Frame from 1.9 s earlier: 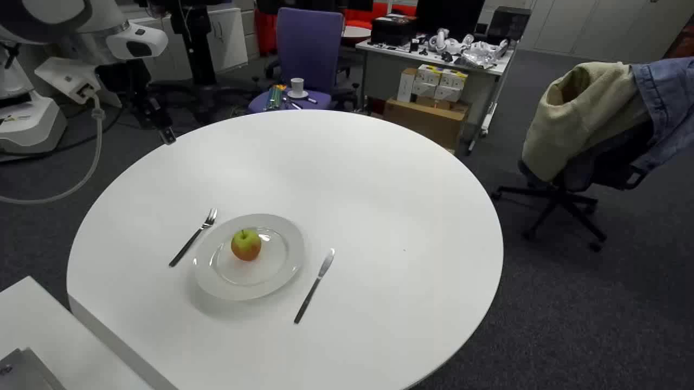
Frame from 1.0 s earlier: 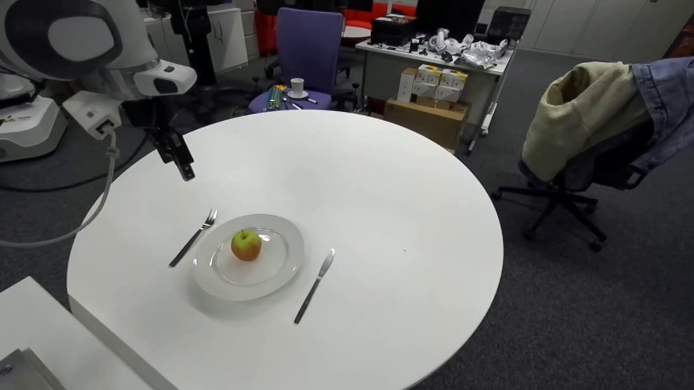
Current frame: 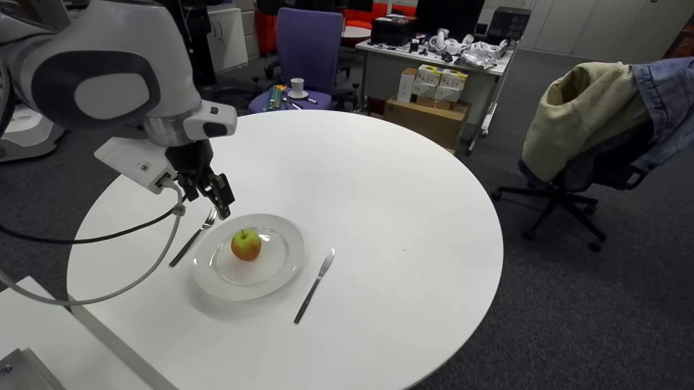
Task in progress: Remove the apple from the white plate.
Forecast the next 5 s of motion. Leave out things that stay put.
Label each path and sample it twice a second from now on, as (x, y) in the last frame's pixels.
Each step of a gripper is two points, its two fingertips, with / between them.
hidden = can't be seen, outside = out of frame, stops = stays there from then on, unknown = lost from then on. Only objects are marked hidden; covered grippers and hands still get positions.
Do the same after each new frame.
gripper: (226, 217)/(196, 200) (228, 225)/(198, 208) (241, 237)/(214, 220) (254, 252)/(227, 235) (263, 253)/(236, 238) (263, 246)/(236, 230) (257, 238)/(229, 223) (254, 244)/(227, 228) (255, 244)/(228, 228) (257, 244)/(229, 230) (261, 247)/(231, 235)

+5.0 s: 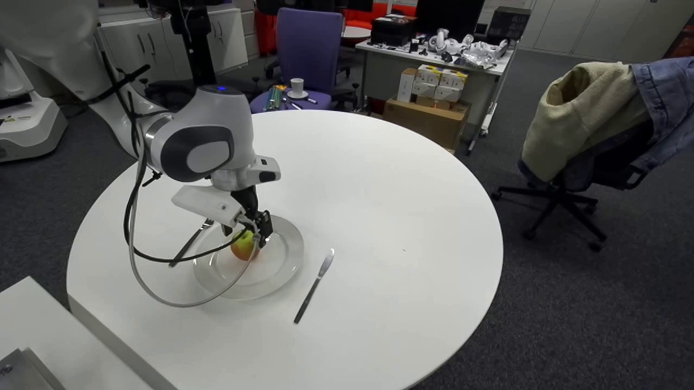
red-green apple: (246, 245) (246, 245) (252, 243) (290, 226) (311, 195) (317, 179) (309, 175) (306, 182) (304, 188) stops
gripper: (261, 247)/(231, 235) (255, 254)/(232, 244) (258, 253)/(236, 244) (301, 236)/(279, 225) (319, 202)/(300, 191) (325, 187)/(307, 176) (314, 184)/(299, 172) (309, 199)/(295, 186) (308, 203)/(293, 190) (311, 202)/(291, 185) (315, 178)/(293, 163)

